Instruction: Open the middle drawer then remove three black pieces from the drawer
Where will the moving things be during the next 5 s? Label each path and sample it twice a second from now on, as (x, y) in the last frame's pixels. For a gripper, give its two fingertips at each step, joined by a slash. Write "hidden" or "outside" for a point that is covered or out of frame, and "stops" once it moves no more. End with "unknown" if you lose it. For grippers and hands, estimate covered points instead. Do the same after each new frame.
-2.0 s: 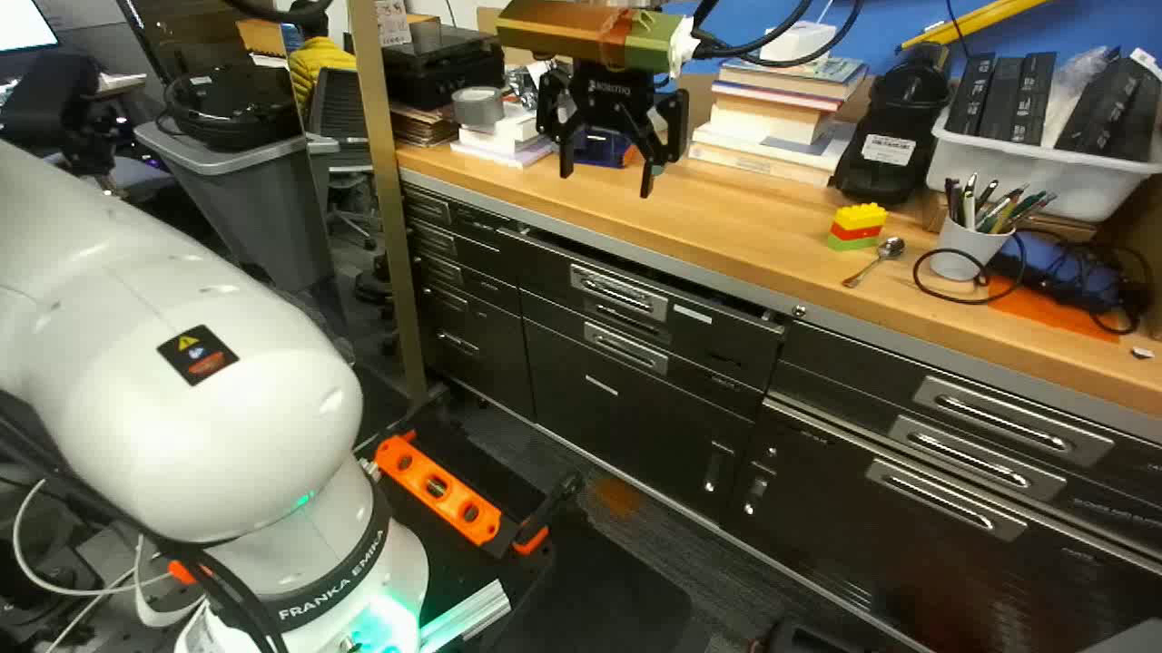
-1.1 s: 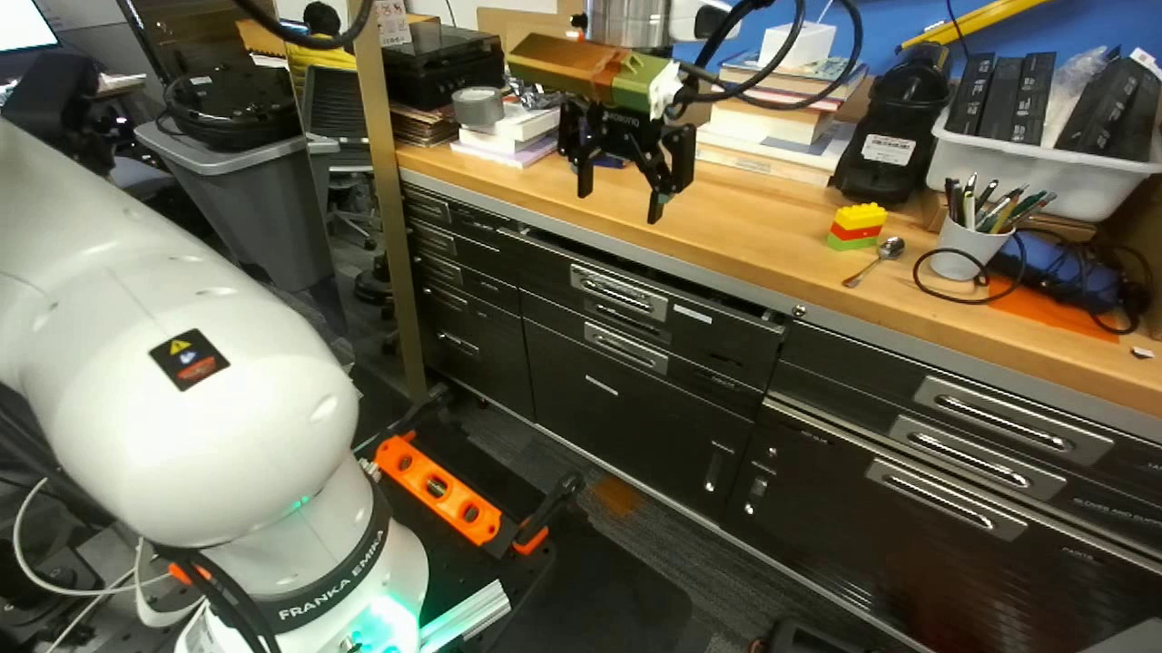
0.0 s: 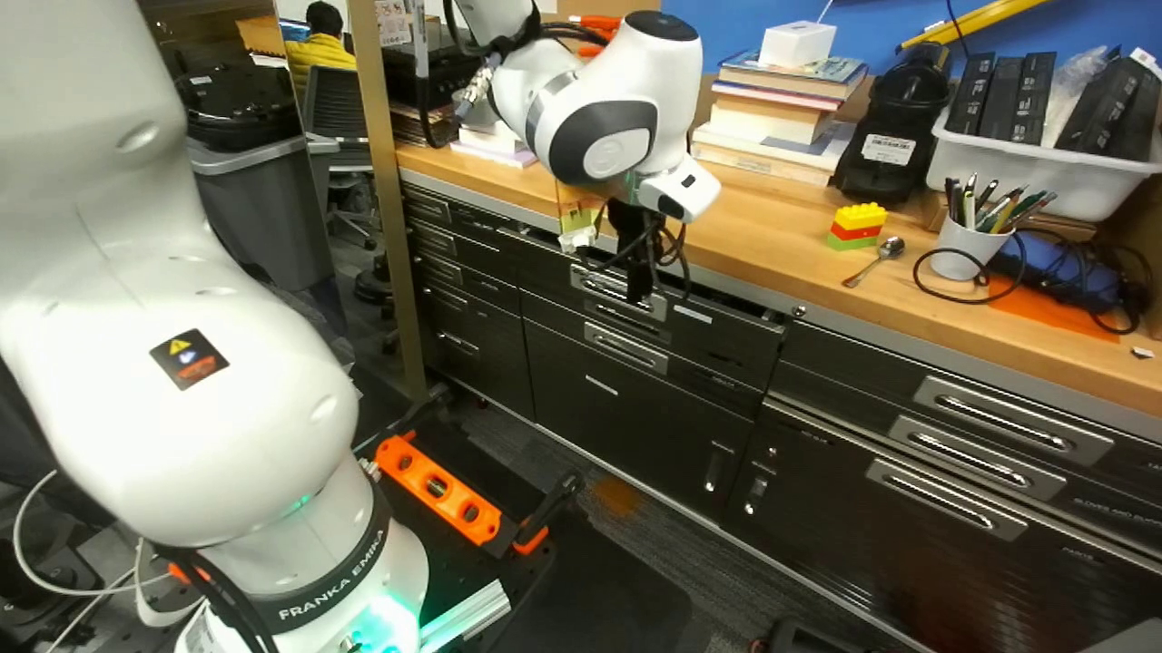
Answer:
black metal drawer with silver handle: (639, 298) (639, 298) (639, 298) (639, 298) (639, 298) (634, 303) (622, 315) (609, 328) (596, 344) (586, 355) (576, 367)
gripper: (634, 300)/(624, 257) (636, 297)/(643, 251) (638, 295)/(655, 250) (639, 315)/(659, 273) (637, 321)/(660, 281) (644, 353)/(665, 314) (662, 400)/(680, 360) (657, 417)/(672, 387) (643, 461)/(656, 441) (686, 396)/(677, 374) (676, 325)/(652, 304)

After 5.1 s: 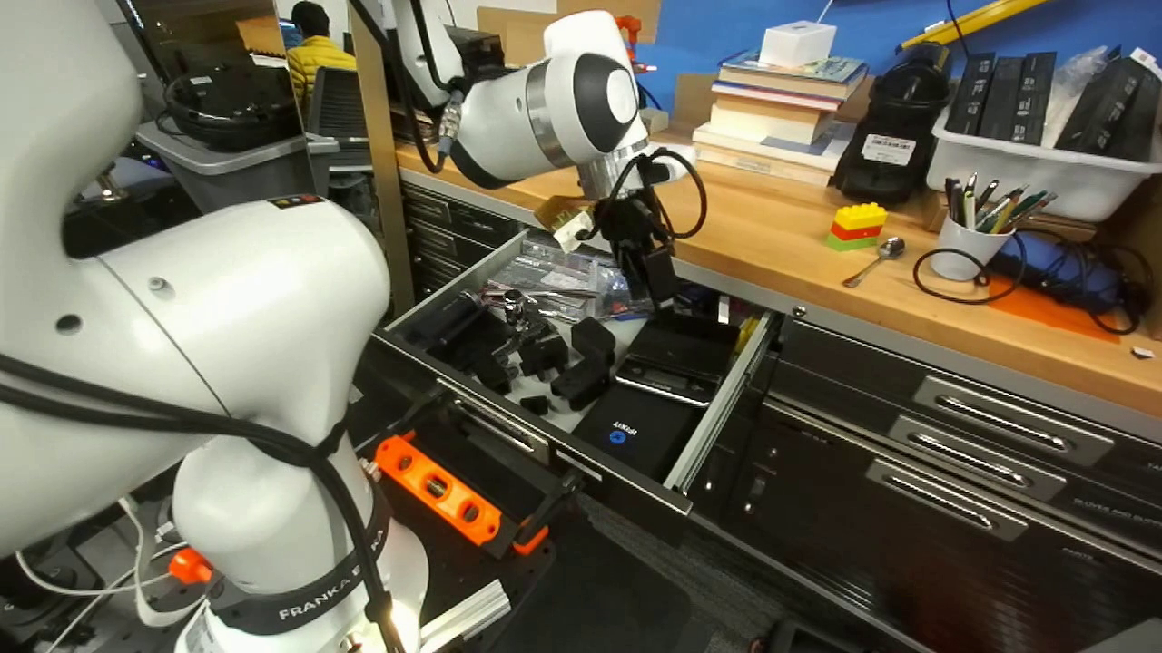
gripper: (669, 319)/(642, 298) (635, 322)/(598, 299) (604, 347)/(556, 324) (583, 359)/(531, 332) (582, 357)/(534, 329) (592, 358)/(545, 331) (579, 363)/(536, 333) (552, 399)/(513, 365) (568, 392)/(528, 363) (597, 391)/(554, 367) (604, 393)/(561, 370)

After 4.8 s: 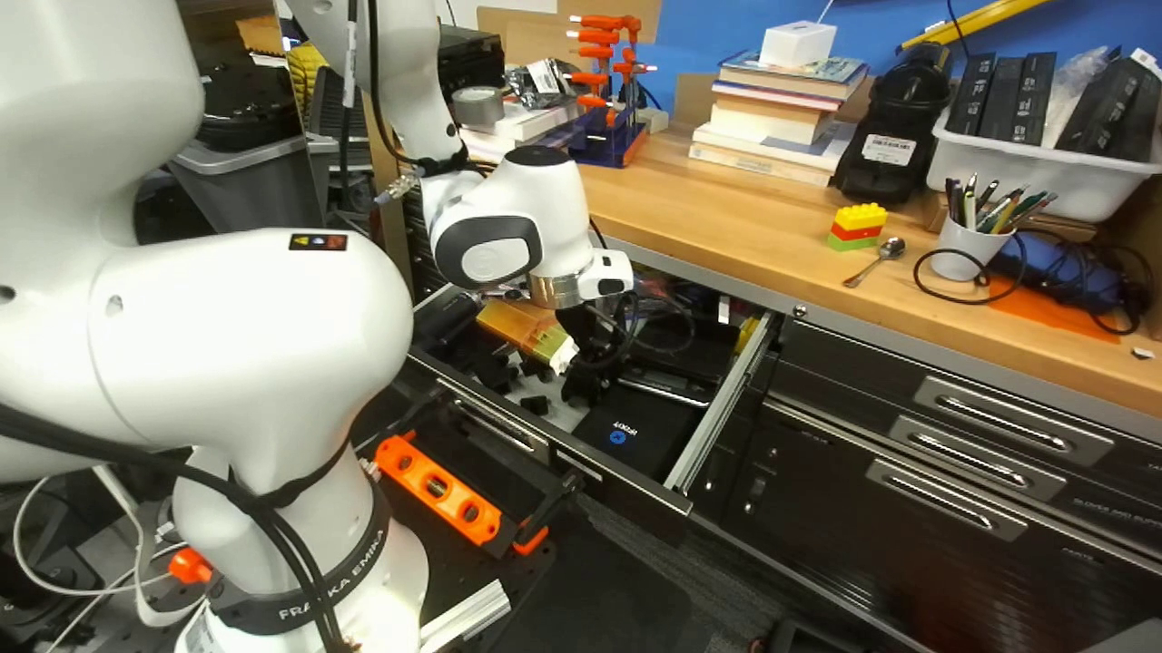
black plastic block: (585, 385) (585, 383) (585, 382) (587, 373) (597, 336) (624, 262) (645, 191) (660, 182) (667, 185) stops
gripper: (603, 392)/(560, 369) (603, 394)/(564, 373) (597, 395)/(575, 382) (598, 393)/(575, 380) (611, 350)/(587, 339) (645, 272)/(620, 264) (664, 191)/(639, 185) (675, 192)/(652, 187) (685, 195)/(664, 190) (699, 192)/(658, 183) (700, 188)/(655, 180)

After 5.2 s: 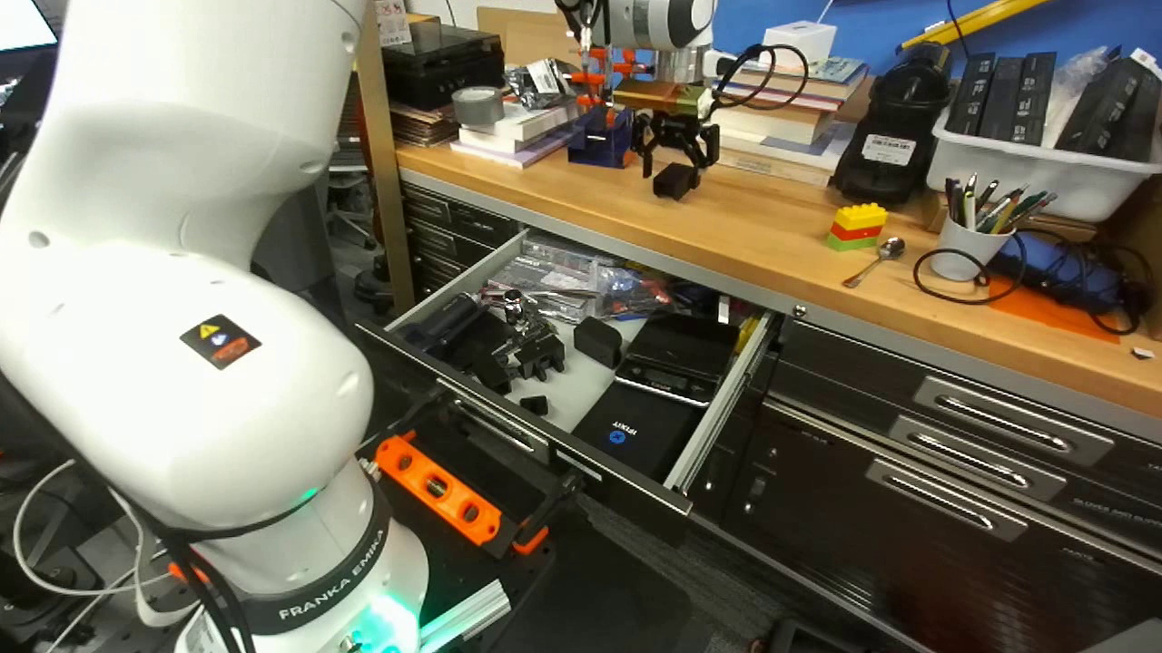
black plastic block: (597, 341) (597, 341) (597, 341) (597, 341) (597, 341) (597, 341) (594, 342) (597, 318) (602, 283) (646, 227) (713, 213)
gripper: (696, 187)/(651, 178) (677, 216)/(639, 200) (629, 277)/(611, 253) (590, 318)/(597, 289) (578, 336)/(605, 306) (580, 357)/(615, 330) (590, 364)/(615, 345) (592, 360)/(610, 345) (601, 316)/(613, 300) (653, 244)/(656, 230) (732, 225)/(722, 212)

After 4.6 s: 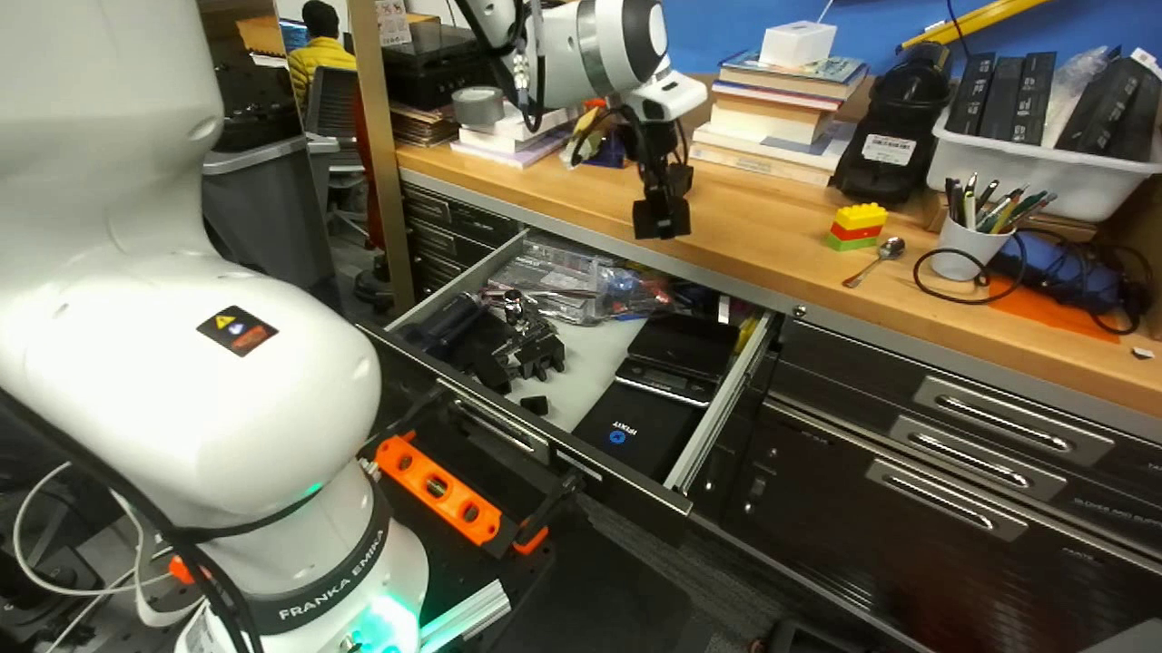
black plastic block: (661, 218) (726, 212) (769, 213) (778, 213) stops
gripper: (671, 236)/(671, 222) (744, 224)/(732, 211) (784, 230)/(766, 219) (800, 226)/(774, 212) (792, 219)/(754, 203) (744, 205)/(703, 191) (686, 234)/(644, 218) (630, 290)/(591, 269) (591, 333)/(558, 306) (559, 346)/(530, 316) (554, 358)/(526, 328)

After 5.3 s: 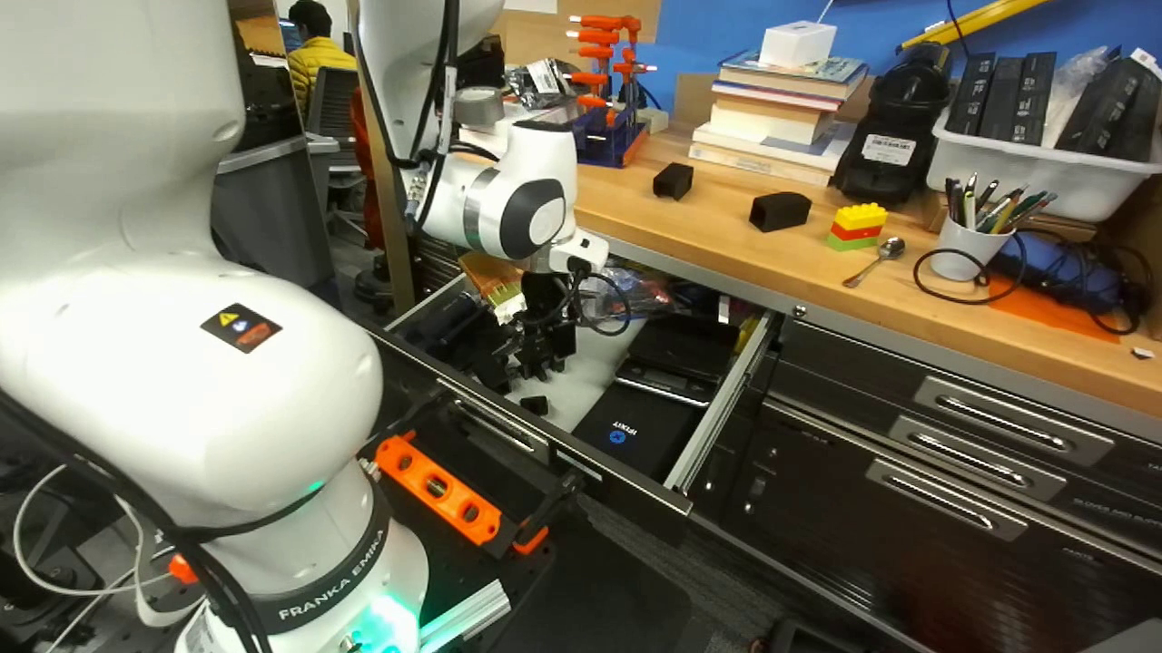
black plastic bracket: (539, 357) (539, 357) (539, 361) (547, 350) (566, 322) (615, 248) (657, 210) (687, 208) (707, 205) stops
gripper: (557, 367)/(531, 337) (561, 374)/(537, 344) (559, 379)/(540, 355) (558, 376)/(542, 357) (584, 337)/(566, 320) (638, 257)/(616, 244) (682, 211)/(658, 202) (712, 218)/(687, 210) (729, 213)/(704, 205) (740, 208)/(701, 198) (739, 187)/(699, 178)

